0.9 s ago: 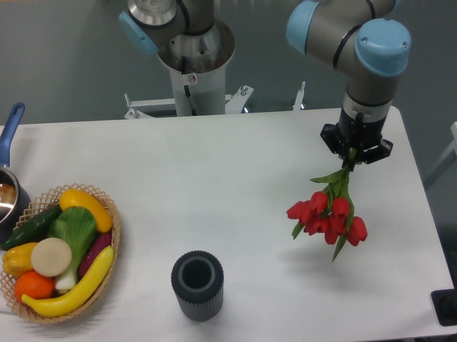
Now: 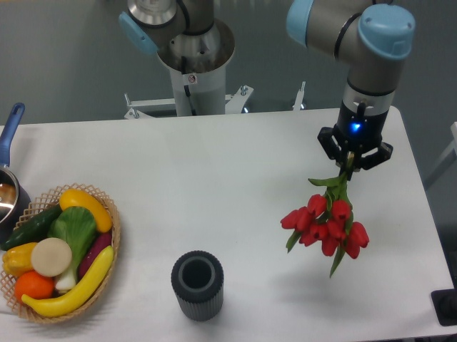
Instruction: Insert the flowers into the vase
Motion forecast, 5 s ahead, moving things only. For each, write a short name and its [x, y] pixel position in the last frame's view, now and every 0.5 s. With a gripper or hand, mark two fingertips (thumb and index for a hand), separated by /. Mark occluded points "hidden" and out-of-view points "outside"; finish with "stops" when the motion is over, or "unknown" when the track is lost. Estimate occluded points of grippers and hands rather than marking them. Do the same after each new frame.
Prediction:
red tulip bouquet: [328, 219] [337, 236] [316, 239] [281, 237] [217, 253] [182, 263] [165, 276] [157, 291] [166, 288] [175, 284] [188, 281]
gripper: [343, 174]/[342, 174] [346, 197]/[346, 197] [312, 212]/[312, 212] [281, 227]/[281, 227] [232, 245]/[232, 245] [200, 254]/[199, 254] [189, 276]/[188, 275] [182, 283]/[181, 281] [183, 285]/[182, 283] [200, 277]/[198, 274] [212, 281]/[198, 265]

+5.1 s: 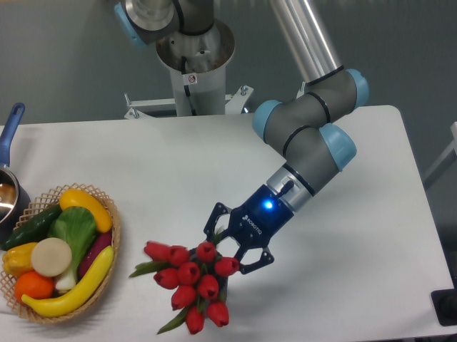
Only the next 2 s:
red tulip bouquet: [191, 280] [190, 281] [188, 270] [176, 223] [162, 165]
dark gray ribbed vase: [198, 286] [198, 286] [195, 275] [187, 236] [176, 189]
human hand: outside outside [170, 286]/[222, 274] [164, 253]/[215, 244] [156, 211]/[207, 204]
gripper: [214, 280]/[197, 261] [229, 272]/[204, 246] [293, 250]/[252, 219] [371, 207]/[324, 190] [407, 179]/[361, 174]

